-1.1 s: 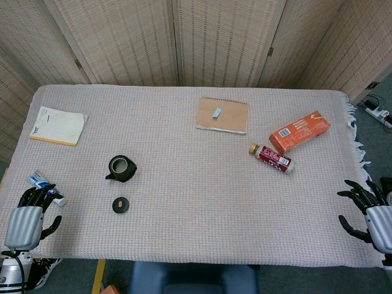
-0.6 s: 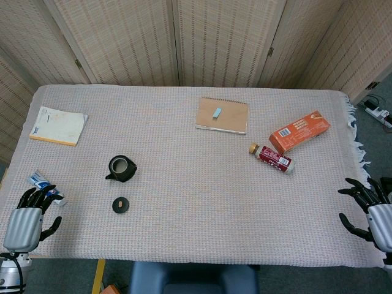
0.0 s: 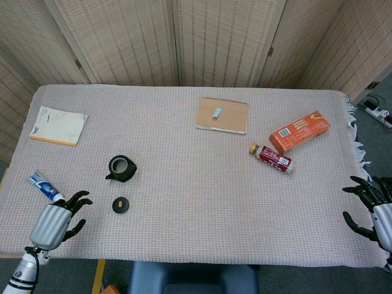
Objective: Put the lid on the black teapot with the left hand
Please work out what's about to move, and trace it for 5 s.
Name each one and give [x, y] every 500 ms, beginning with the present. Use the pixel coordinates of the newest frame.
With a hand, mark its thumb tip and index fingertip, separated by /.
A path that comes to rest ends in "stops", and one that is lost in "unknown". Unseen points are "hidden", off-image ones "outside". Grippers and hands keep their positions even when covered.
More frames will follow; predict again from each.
black teapot lid: [121, 205] [121, 205] [121, 205] [121, 205] [121, 205] [118, 202] [107, 188] [108, 170] [113, 164] [118, 164] [119, 165]
left robot hand: [84, 220]/[92, 203] [111, 225]/[121, 206] [117, 218]/[131, 199] [117, 214]/[129, 197] [117, 212]/[128, 199] [116, 206]/[122, 198] [105, 192]/[111, 184] [106, 176]/[111, 166] [111, 168]/[116, 159] [114, 167]/[121, 159] [115, 171]/[124, 159]
right robot hand: [344, 212]/[342, 189] [344, 213]/[342, 189] [345, 212]/[343, 189] [346, 212]/[344, 189] [346, 213]/[345, 190] [347, 213]/[346, 191] [348, 214]/[347, 191] [349, 214]/[348, 192] [350, 214]/[349, 192] [352, 214]/[351, 192] [353, 214]/[353, 192]

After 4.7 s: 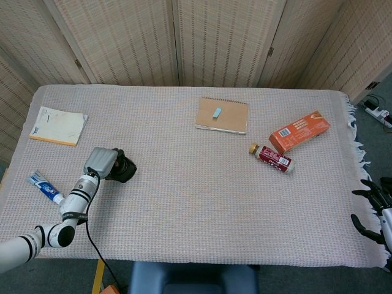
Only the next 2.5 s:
left robot hand: [115, 167]/[122, 159] [115, 173]/[125, 159] [113, 180]/[121, 162] [112, 185]/[117, 166] [105, 184]/[108, 160] [92, 180]/[96, 149]

